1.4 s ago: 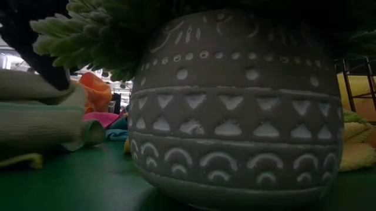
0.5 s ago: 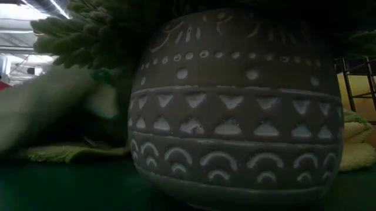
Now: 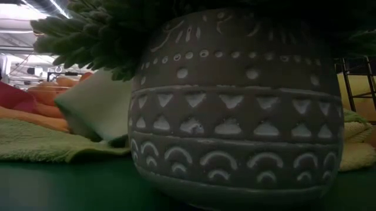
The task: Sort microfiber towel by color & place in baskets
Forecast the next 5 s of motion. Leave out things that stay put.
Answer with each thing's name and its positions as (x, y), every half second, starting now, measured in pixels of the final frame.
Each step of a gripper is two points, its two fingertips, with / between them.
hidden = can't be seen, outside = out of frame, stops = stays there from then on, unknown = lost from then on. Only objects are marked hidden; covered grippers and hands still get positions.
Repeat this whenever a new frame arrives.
pale green towel: (112, 105) (121, 105) (131, 105) (134, 104) (130, 102) (126, 100) hidden hidden hidden hidden hidden

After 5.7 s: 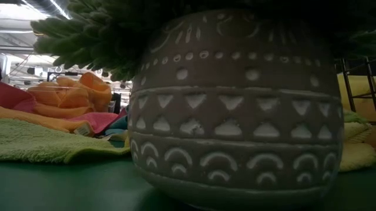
lime green towel: (54, 142) (54, 142) (54, 142) (54, 142) (56, 141) (62, 119) (86, 115) (126, 124) (150, 126) hidden hidden
black gripper: outside outside (67, 81)/(85, 90) (55, 130)/(77, 131) (55, 139)/(74, 137) (73, 84)/(85, 84) outside outside outside outside outside

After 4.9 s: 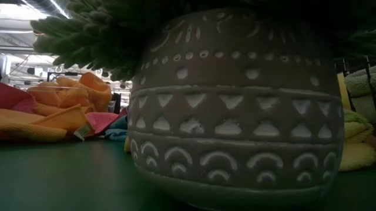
orange towel: (38, 125) (38, 125) (38, 125) (38, 125) (38, 125) (38, 125) (38, 125) (38, 125) (37, 126) (36, 127) (40, 115)
black gripper: outside outside outside outside outside outside outside (58, 99)/(68, 99) (46, 119)/(58, 119) (35, 139)/(47, 139) outside

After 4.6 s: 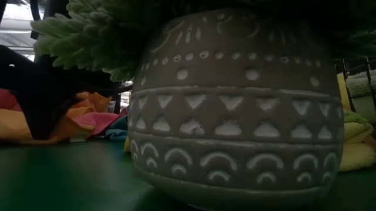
orange towel: (36, 127) (41, 112) (47, 95) (88, 91) (94, 79) (84, 82) (77, 86) (79, 92) (78, 93) stops
pink towel: (50, 117) (50, 117) (50, 117) (50, 120) (56, 125) stops
black gripper: (36, 139)/(47, 139) outside outside outside outside outside (73, 62)/(82, 62) (69, 73)/(82, 76) outside outside outside

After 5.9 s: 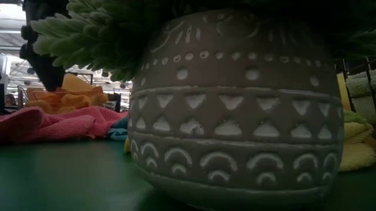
pink towel: (56, 125) (56, 126) (58, 128) (56, 105) hidden hidden hidden hidden hidden hidden hidden
blue towel: (126, 128) (126, 128) (126, 128) (128, 129) (107, 125) (95, 126) stops
black gripper: (50, 91)/(60, 89) (48, 121)/(56, 121) (45, 132)/(55, 131) (64, 93)/(73, 93) outside outside outside outside outside outside outside

